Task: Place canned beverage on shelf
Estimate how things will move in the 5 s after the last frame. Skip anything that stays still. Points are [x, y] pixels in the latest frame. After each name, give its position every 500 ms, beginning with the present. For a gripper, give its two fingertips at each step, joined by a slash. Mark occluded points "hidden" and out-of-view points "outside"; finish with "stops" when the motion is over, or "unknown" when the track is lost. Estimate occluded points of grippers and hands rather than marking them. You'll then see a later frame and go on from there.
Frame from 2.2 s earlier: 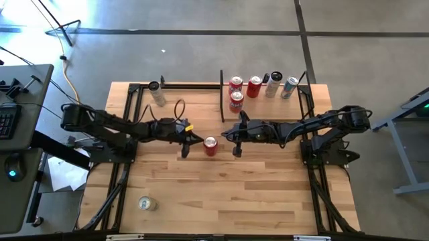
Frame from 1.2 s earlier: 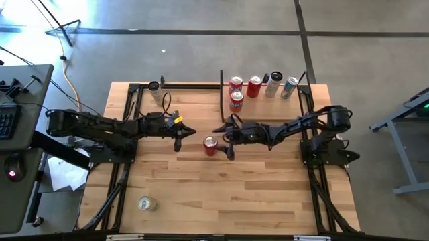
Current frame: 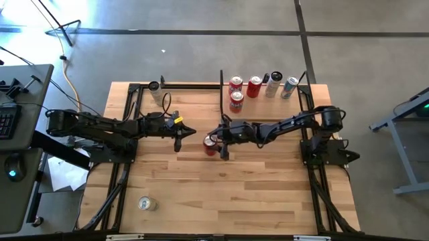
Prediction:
red soda can: [210, 145] [229, 131] [257, 109] [256, 103] stops
robot's left gripper: [196, 132]/[196, 132] [196, 132]/[196, 132] [196, 132]/[196, 132] [196, 132]/[196, 132] [196, 132]/[196, 132] [196, 132]/[196, 132] [196, 132]/[196, 132] [196, 134]/[196, 134] [186, 118]/[186, 118] [162, 101]/[162, 101] [165, 88]/[169, 91]
robot's right gripper: [208, 147]/[208, 135] [227, 134]/[229, 122] [255, 109]/[260, 98] [253, 103]/[257, 93] [251, 102]/[255, 92] [251, 101]/[257, 90] [250, 97]/[257, 85] [251, 101]/[255, 91] [247, 123]/[248, 122] [248, 127]/[248, 126] [248, 127]/[248, 127]

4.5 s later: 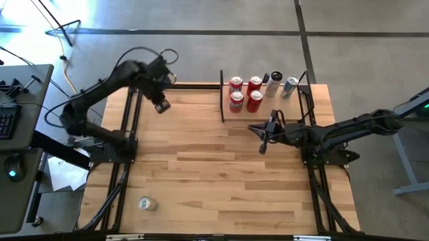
tall silver can with black top: hidden hidden hidden [157, 94] [157, 94] [156, 94] [156, 97] [166, 105] [191, 126] [204, 131] [213, 132]
robot's left gripper: [162, 101]/[162, 101] [165, 88]/[169, 91] [159, 81]/[168, 88] [150, 84]/[160, 91] [147, 82]/[157, 88] [147, 85]/[157, 91] [149, 90]/[157, 95] [157, 97]/[164, 103] [185, 119]/[190, 128] [209, 123]/[211, 132] [211, 123]/[213, 133]

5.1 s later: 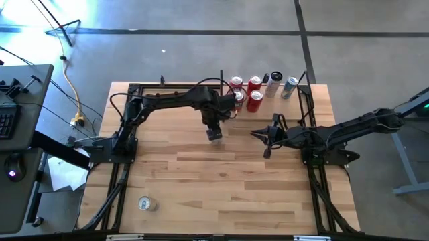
robot's left gripper: [211, 124]/[214, 134] [211, 126]/[214, 138] [210, 123]/[212, 137] [209, 118]/[210, 133] [199, 122]/[201, 136] [199, 122]/[201, 134] [206, 134]/[206, 138] [213, 144]/[213, 144] [207, 128]/[207, 128] [213, 135]/[213, 135] [213, 135]/[213, 135]
robot's right gripper: [251, 133]/[251, 132] [251, 133]/[251, 132] [252, 133]/[252, 133] [245, 137]/[248, 129] [229, 138]/[235, 127] [220, 140]/[226, 129] [222, 141]/[228, 129] [221, 141]/[227, 129] [221, 140]/[227, 128] [219, 137]/[225, 125] [218, 137]/[223, 125]

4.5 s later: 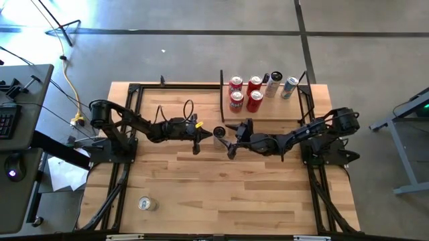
tall silver can with black top: [219, 137] [219, 138] [220, 138] [220, 139] [235, 135] [261, 117] [273, 104] [273, 101] [272, 99] stops
robot's right gripper: [219, 137]/[225, 125] [218, 137]/[223, 125] [218, 137]/[223, 125] [212, 138]/[217, 127] [224, 136]/[227, 125] [263, 111]/[267, 99] [266, 99]/[270, 89] [266, 98]/[271, 90] [265, 96]/[270, 88] [265, 94]/[273, 84] [268, 90]/[276, 81]

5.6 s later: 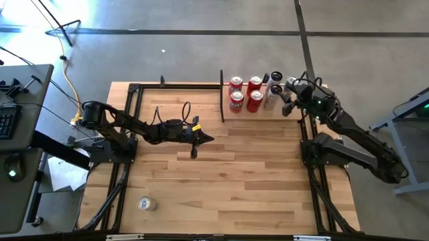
robot's right gripper: [279, 93]/[286, 86] [282, 92]/[284, 92] [286, 84]/[286, 84] [273, 89]/[273, 89] [271, 85]/[271, 85] [272, 89]/[272, 89] [273, 91]/[273, 91] [273, 90]/[273, 90] [272, 87]/[272, 87] [275, 83]/[275, 83] [287, 85]/[287, 85]

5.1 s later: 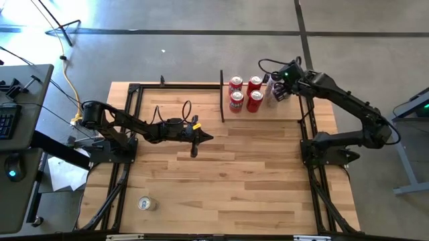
robot's left gripper: [213, 138]/[213, 138] [213, 138]/[213, 138] [201, 144]/[201, 144] [169, 164]/[169, 164] [144, 197]/[144, 198] [142, 200]/[145, 213] [140, 194]/[143, 209] [143, 193]/[146, 208] [147, 194]/[149, 208] [144, 193]/[147, 207] [143, 193]/[145, 207]
robot's right gripper: [287, 85]/[287, 85] [285, 86]/[285, 86] [278, 82]/[278, 82] [250, 102]/[250, 102] [244, 113]/[244, 113] [244, 124]/[244, 124] [245, 129]/[245, 129] stops

